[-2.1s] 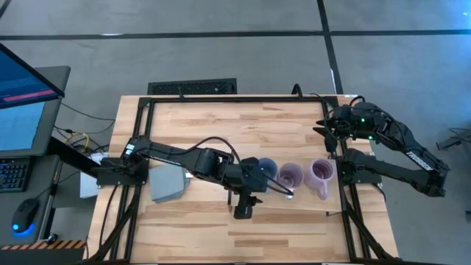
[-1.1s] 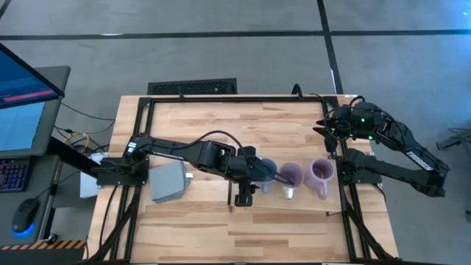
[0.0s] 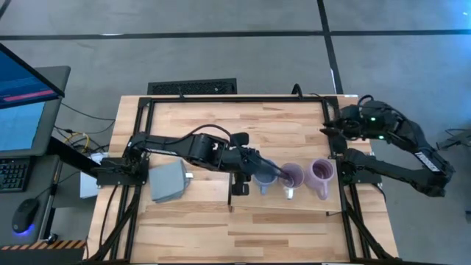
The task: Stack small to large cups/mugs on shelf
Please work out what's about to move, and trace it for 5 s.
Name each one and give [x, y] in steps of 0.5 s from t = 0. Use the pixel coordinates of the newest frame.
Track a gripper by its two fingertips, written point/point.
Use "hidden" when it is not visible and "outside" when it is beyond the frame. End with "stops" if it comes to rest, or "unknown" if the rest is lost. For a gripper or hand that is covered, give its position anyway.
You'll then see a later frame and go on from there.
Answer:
robot's left gripper: [255, 162]/[255, 171] [252, 161]/[252, 170] [251, 139]/[251, 149] [261, 132]/[259, 142] [230, 122]/[231, 131] [215, 128]/[217, 136] [216, 129]/[217, 137] stops
robot's right gripper: [318, 130]/[321, 124] [337, 150]/[338, 144] [339, 152]/[340, 145] [340, 153]/[341, 146] [340, 151]/[342, 144] [339, 155]/[341, 150] [338, 153]/[339, 146] [324, 147]/[326, 140] [329, 161]/[330, 154] [327, 168]/[328, 160] [330, 171]/[331, 164]

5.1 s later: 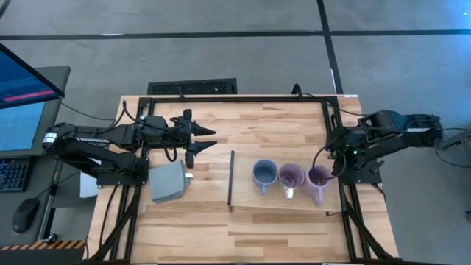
robot's left gripper: [216, 132]/[217, 140] [215, 131]/[217, 139] [196, 120]/[198, 129] [186, 124]/[187, 132] [184, 122]/[186, 129] [185, 123]/[186, 130] [183, 118]/[185, 125] [183, 119]/[185, 127] [183, 119]/[185, 127] [184, 121]/[186, 128] [166, 115]/[169, 122]
robot's right gripper: [332, 174]/[333, 168] [334, 172]/[335, 165] [331, 132]/[331, 122] [338, 141]/[336, 132] [335, 143]/[333, 134] [339, 141]/[336, 131] [329, 138]/[328, 129] [323, 128]/[325, 119] [303, 121]/[308, 112] [305, 95]/[310, 88] [323, 103]/[329, 97]

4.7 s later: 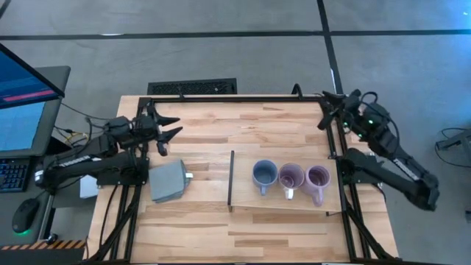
robot's left gripper: [181, 119]/[183, 126] [158, 115]/[161, 122] [162, 115]/[166, 122] [170, 118]/[174, 123] [173, 120]/[177, 125] stops
robot's right gripper: [314, 96]/[320, 91] [321, 107]/[326, 101] [315, 107]/[321, 102] [312, 109]/[318, 104] [310, 111]/[315, 107] [308, 112]/[313, 108] stops

